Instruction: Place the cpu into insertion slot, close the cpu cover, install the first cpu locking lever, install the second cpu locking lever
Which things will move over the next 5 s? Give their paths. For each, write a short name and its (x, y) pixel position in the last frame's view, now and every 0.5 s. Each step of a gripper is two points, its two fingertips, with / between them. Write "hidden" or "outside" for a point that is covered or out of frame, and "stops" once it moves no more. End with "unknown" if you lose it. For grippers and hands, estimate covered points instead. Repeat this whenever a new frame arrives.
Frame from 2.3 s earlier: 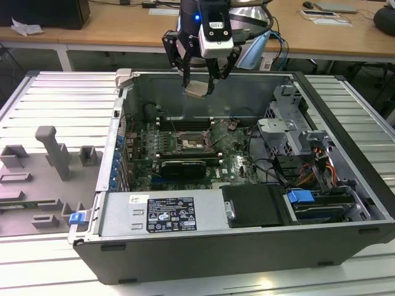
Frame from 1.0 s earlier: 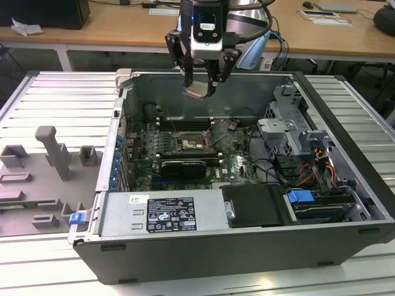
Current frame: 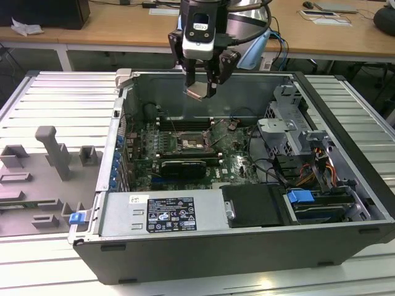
gripper: (209, 97)/(192, 89) (210, 98)/(193, 89) (210, 99)/(193, 89) (209, 99)/(194, 89) (209, 100)/(195, 89) (209, 101)/(196, 90) (209, 101)/(196, 90) (209, 102)/(197, 90) (209, 103)/(198, 90) stops

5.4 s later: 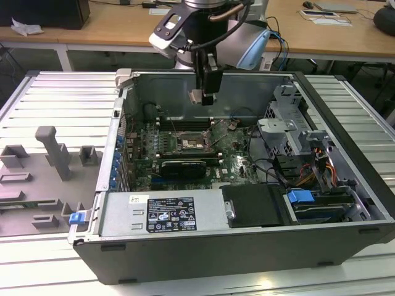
silver square CPU: (202, 96) (202, 99) (202, 101) (202, 103) (202, 105) (201, 107) (201, 110) (200, 113) (200, 116) (199, 119) (199, 122)
gripper: (207, 106)/(201, 93) (206, 107)/(202, 94) (205, 111)/(202, 98) (204, 114)/(203, 100) (204, 115)/(202, 102) (204, 117)/(202, 103) (204, 118)/(202, 104) (203, 122)/(201, 108) (202, 126)/(200, 112) (201, 130)/(198, 117) (201, 132)/(198, 118)

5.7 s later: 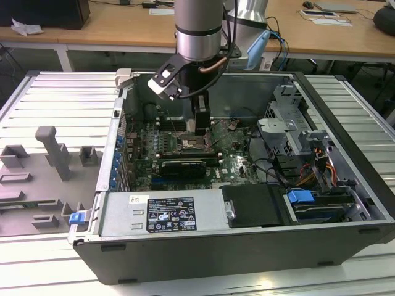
silver square CPU: (198, 126) (198, 128) (197, 130) (197, 132) (196, 134) (195, 135) (194, 137) (193, 139) stops
gripper: (200, 136)/(198, 122) (200, 140)/(197, 126) (200, 140)/(197, 127) (199, 141)/(197, 128) (199, 143)/(196, 130) (198, 145)/(196, 132) (197, 146)/(195, 133) (194, 147)/(193, 134) stops

